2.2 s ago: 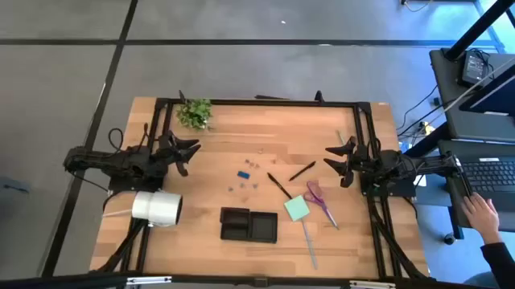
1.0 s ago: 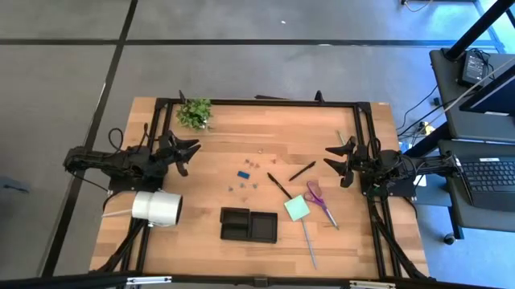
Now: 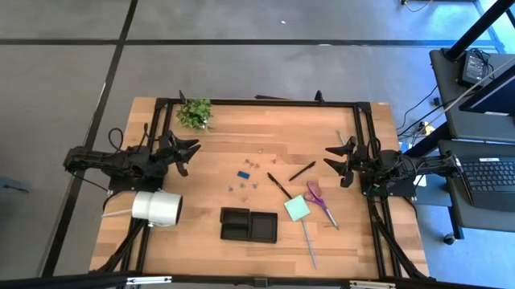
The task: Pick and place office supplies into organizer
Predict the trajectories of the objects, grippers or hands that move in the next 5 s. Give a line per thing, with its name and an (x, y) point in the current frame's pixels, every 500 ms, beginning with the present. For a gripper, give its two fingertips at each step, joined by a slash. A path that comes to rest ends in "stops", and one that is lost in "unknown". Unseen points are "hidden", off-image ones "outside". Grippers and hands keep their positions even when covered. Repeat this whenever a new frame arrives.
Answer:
robot's right gripper: (323, 159)/(325, 149) (323, 159)/(325, 149) (324, 158)/(325, 150) (328, 153)/(329, 144) (316, 147)/(320, 137) (303, 132)/(309, 122) (302, 152)/(303, 141) (310, 163)/(308, 153) (314, 169)/(310, 160) (314, 168)/(312, 163) (313, 167)/(312, 164)

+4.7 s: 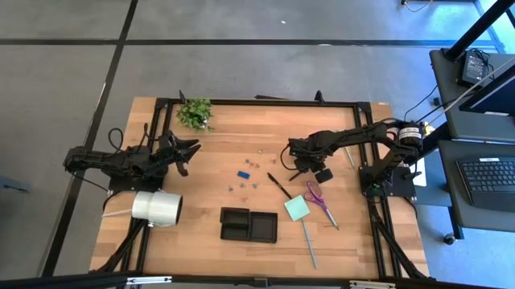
black pen: (302, 171) (299, 169) (292, 158) (274, 136) (267, 127) stops
robot's left gripper: (200, 142)/(202, 145) (200, 142)/(202, 145) (200, 141)/(201, 145) (196, 137)/(198, 141) (215, 133)/(217, 138) (247, 133)/(246, 135) (261, 130)/(260, 131) (269, 131)/(267, 132) (271, 134)/(269, 135) (269, 130)/(269, 131) (269, 130)/(269, 130)
robot's right gripper: (314, 168)/(312, 164) (312, 166)/(311, 164) (300, 159)/(300, 156) (270, 141)/(271, 138) (269, 142)/(269, 142) stops

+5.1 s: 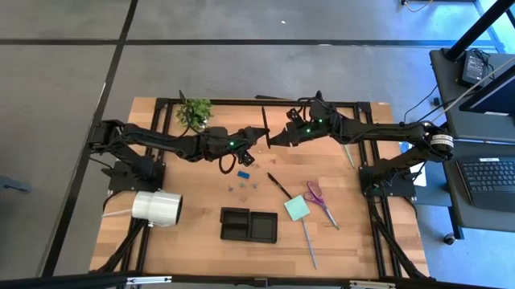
black pen: (266, 128) (266, 128) (261, 131) (256, 133) (251, 160) (246, 193) (242, 209) (239, 208) (236, 210) (235, 214) (235, 214)
robot's left gripper: (269, 130)/(269, 130) (269, 130)/(269, 131) (265, 125)/(265, 125) (258, 127)/(259, 129) (247, 183)/(246, 184) (247, 205)/(246, 207) (246, 214)/(246, 216) (243, 208)/(242, 210) (239, 208)/(239, 210) (236, 212)/(236, 213) (236, 211)/(235, 214)
robot's right gripper: (267, 142)/(267, 142) (267, 143)/(268, 143) (275, 154)/(274, 143) (278, 151)/(280, 140) (275, 147)/(276, 135) (273, 144)/(275, 132) (274, 149)/(277, 138) stops

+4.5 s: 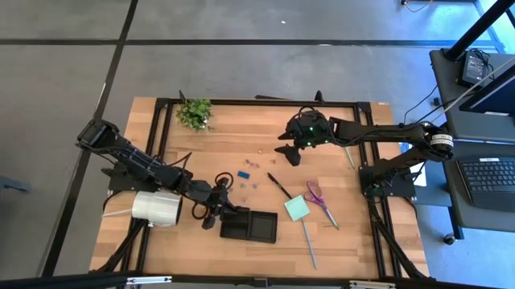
robot's left gripper: (236, 212)/(236, 213) (236, 211)/(235, 214) (236, 211)/(235, 214) (238, 214)/(236, 217) (236, 194)/(235, 198) (218, 146)/(219, 149) stops
robot's right gripper: (274, 150)/(278, 139) (274, 150)/(278, 139) (274, 150)/(278, 139) (274, 149)/(278, 139) (274, 150)/(278, 140) (281, 154)/(287, 142) (277, 169)/(285, 158) (269, 183)/(275, 172) (271, 185)/(276, 177) stops

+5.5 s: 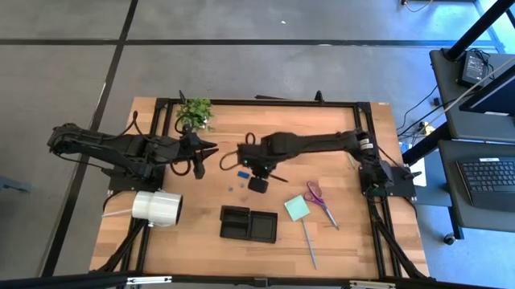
black pen: (271, 176) (245, 129) (232, 134) (226, 137) (225, 138) (225, 139) (225, 140) (225, 140) (229, 162) (233, 193) (235, 206)
robot's left gripper: (218, 146)/(219, 149) (211, 140)/(212, 143) (214, 137)/(216, 142) (221, 135)/(224, 144) (230, 135)/(233, 143) (231, 135)/(233, 140) (232, 137)/(232, 138) (232, 138)/(232, 139) (234, 164)/(234, 165) (240, 199)/(240, 200) (241, 212)/(240, 213)
robot's right gripper: (256, 171)/(257, 169) (236, 125)/(237, 122) (222, 130)/(223, 127) (220, 130)/(221, 127) (219, 134)/(220, 131) (220, 136)/(220, 133) (220, 136)/(220, 134) (223, 145)/(225, 135) (249, 155)/(253, 142) (265, 141)/(273, 130) (264, 140)/(273, 130)

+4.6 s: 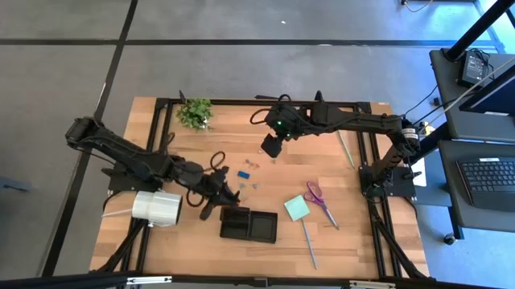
black pen: (234, 199) (235, 208) (236, 216) stops
robot's left gripper: (239, 204)/(239, 205) (241, 212)/(241, 213) (240, 214)/(240, 215) (240, 215)/(239, 218) (241, 216)/(240, 219) (240, 193)/(240, 196) (230, 155)/(230, 158) (229, 142)/(229, 145) stops
robot's right gripper: (265, 140)/(273, 129) (264, 140)/(273, 130) (264, 143)/(272, 132) (264, 143)/(272, 132) (264, 143)/(272, 132) (283, 146)/(291, 135) (300, 161)/(309, 150) (312, 185)/(320, 175) (308, 189)/(316, 179) (311, 199)/(317, 187) (313, 200)/(319, 189)

